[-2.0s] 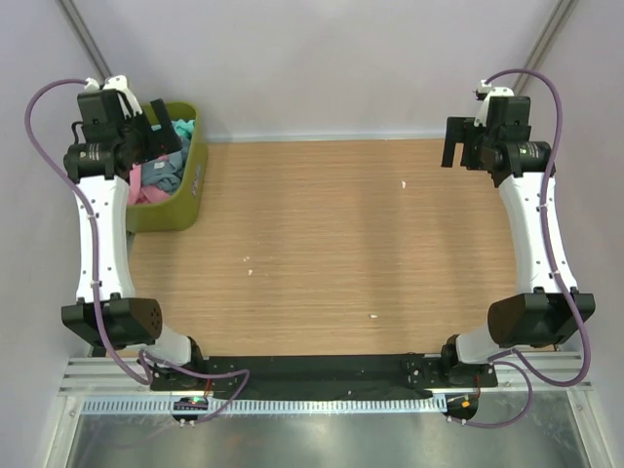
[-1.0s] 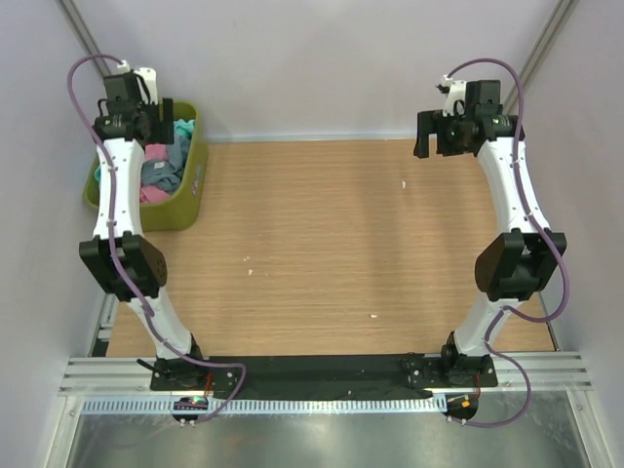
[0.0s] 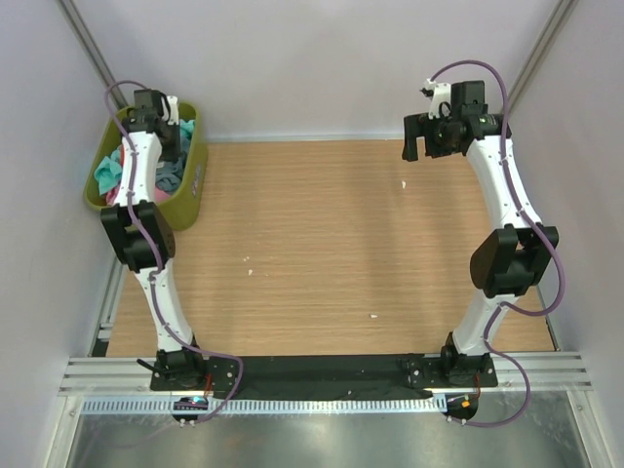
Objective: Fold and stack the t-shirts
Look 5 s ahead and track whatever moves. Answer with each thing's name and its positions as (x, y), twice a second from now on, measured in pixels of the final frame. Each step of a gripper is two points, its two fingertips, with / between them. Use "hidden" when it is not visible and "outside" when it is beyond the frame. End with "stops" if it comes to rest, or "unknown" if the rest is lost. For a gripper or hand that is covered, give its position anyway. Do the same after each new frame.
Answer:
grey-blue t-shirt: (164, 171) (174, 162) (212, 159) (251, 221) (251, 221) (252, 221) (265, 219) (290, 223) (317, 235) stops
robot's left gripper: (175, 160)/(176, 160) (166, 119)/(166, 119) (275, 84)/(277, 85) (244, 165)/(275, 181) (228, 224)/(256, 235) (253, 241)/(268, 246) (306, 254)/(307, 254) (347, 260)/(348, 260) (360, 268)/(364, 272) (277, 200)/(301, 214) (249, 194)/(274, 205)
robot's right gripper: (403, 157)/(434, 151) (401, 155)/(433, 147) (409, 153)/(442, 144) (401, 176)/(427, 160) (343, 224)/(357, 196) (345, 214)/(361, 183) (352, 215)/(369, 185) (375, 210)/(396, 182) (399, 199)/(427, 177) (385, 207)/(409, 195) (375, 230)/(391, 225)

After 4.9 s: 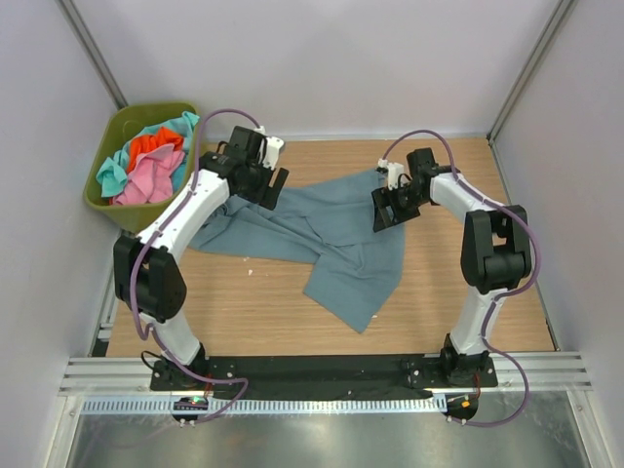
grey-blue t-shirt: (317, 235) (317, 235) (317, 235) (317, 235) (317, 235) (329, 235) (334, 237) (335, 237) (337, 237) (358, 244) (363, 247)
robot's left gripper: (250, 194)/(275, 205) (250, 196)/(274, 207) (247, 196)/(272, 206) (247, 199)/(272, 210) (228, 190)/(253, 201) (218, 189)/(241, 199) (224, 194)/(242, 204) (248, 202)/(258, 210) (252, 207)/(252, 208) (288, 170)/(288, 170) (292, 185)/(300, 193)
robot's right gripper: (375, 230)/(392, 224) (375, 237)/(390, 233) (377, 239)/(388, 236) (379, 239)/(386, 237) (384, 225)/(384, 225) (431, 189)/(431, 189) (433, 189)/(433, 189) (435, 190)/(435, 190) (437, 189)/(437, 189) (464, 188)/(464, 188) (460, 193)/(460, 193)

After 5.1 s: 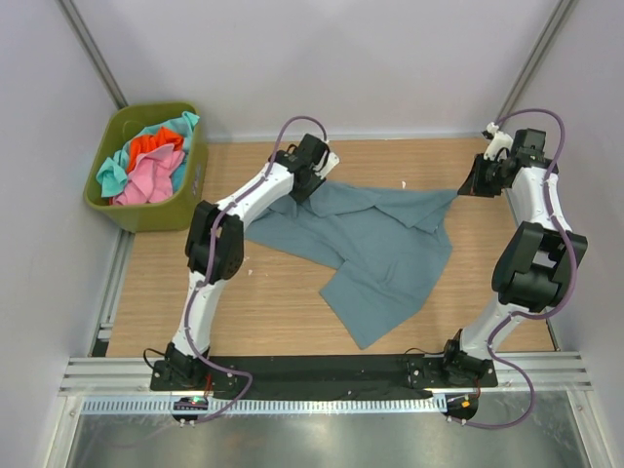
grey-blue t-shirt: (363, 247) (363, 247) (363, 247) (363, 247) (363, 247) (363, 247) (363, 247) (356, 224) (363, 224) (367, 247) (359, 273)
robot's left gripper: (290, 190)/(298, 199) (288, 211)/(299, 219) (293, 215)/(303, 222) (292, 209)/(300, 215) (295, 214)/(298, 216) (295, 212)/(298, 214) (297, 210)/(297, 210) (235, 151)/(235, 151) (200, 151)/(201, 151) (147, 154)/(148, 155) (118, 161)/(119, 161)
robot's right gripper: (460, 193)/(460, 193) (459, 194)/(459, 194) (459, 195)/(459, 195) (458, 197)/(458, 197) (458, 198)/(458, 198) (458, 199)/(458, 199) (459, 198)/(459, 198) (488, 136)/(488, 136) (539, 132)/(539, 132) (608, 173)/(608, 173) outside

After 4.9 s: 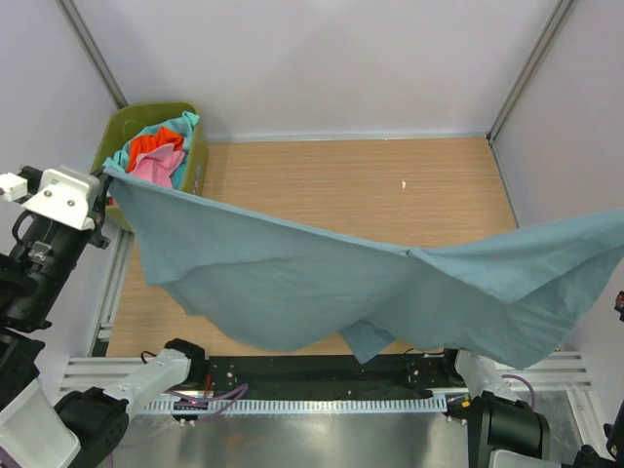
grey-blue t-shirt: (359, 277) (359, 242) (350, 213) (345, 194) (372, 215) (376, 231) (347, 221) (340, 223) (338, 229) (337, 234) (337, 235)
robot's left gripper: (113, 164)/(114, 164) (178, 155)/(178, 155) (215, 131)/(215, 131) (198, 113)/(198, 113) (111, 106)/(112, 106) (217, 136)/(217, 137) (239, 141)/(239, 141) (236, 159)/(236, 159) (222, 167)/(223, 167) (224, 186)/(224, 186) (225, 201)/(225, 201)
robot's right gripper: outside (588, 80)/(588, 80) (534, 96)/(534, 96) (553, 92)/(553, 92) outside (583, 48)/(583, 48) (460, 116)/(460, 116) (449, 136)/(449, 136) (455, 148)/(455, 148) (448, 175)/(448, 175) (446, 178)/(446, 178)

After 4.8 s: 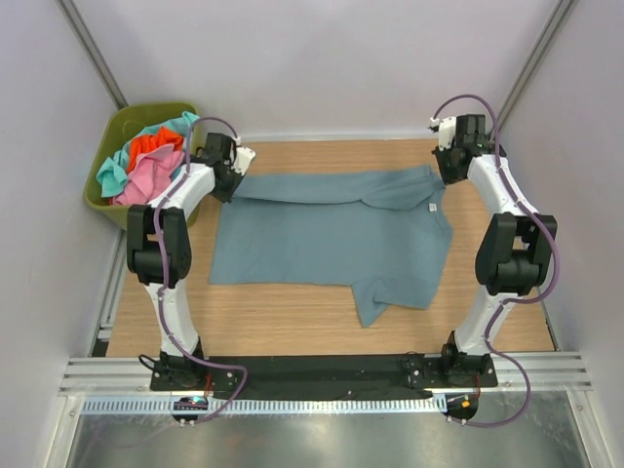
robot's left gripper: (224, 199)/(225, 199) (225, 203)/(225, 203) (224, 206)/(224, 206) (224, 215)/(225, 215) (222, 219)/(222, 219) stops
robot's right gripper: (447, 179)/(447, 179) (439, 193)/(439, 193) (436, 203)/(436, 203) (435, 204)/(435, 204) (435, 204)/(435, 204) (429, 182)/(429, 182) (416, 180)/(416, 180) (423, 166)/(423, 166) (426, 166)/(426, 166) (414, 165)/(438, 157) (386, 201)/(400, 201)

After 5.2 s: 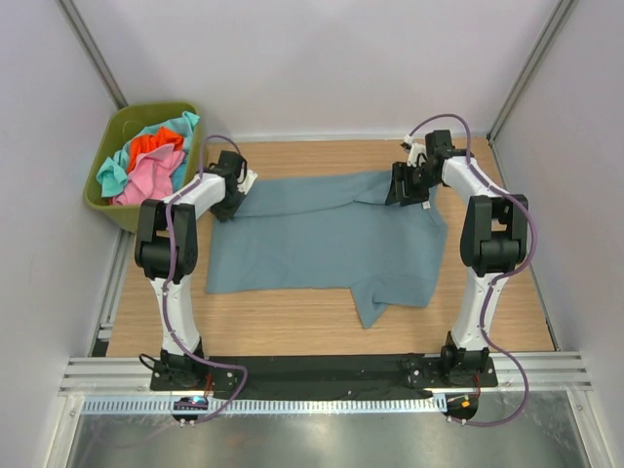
robot's right gripper: (387, 204)/(401, 205) (389, 205)/(402, 206) (392, 204)/(400, 205) (394, 202)/(396, 202) (393, 206)/(393, 206) (383, 217)/(392, 219) (417, 200)/(430, 202) (423, 208)/(435, 211) (417, 213)/(428, 216) (418, 218)/(428, 221) (420, 227)/(420, 227)

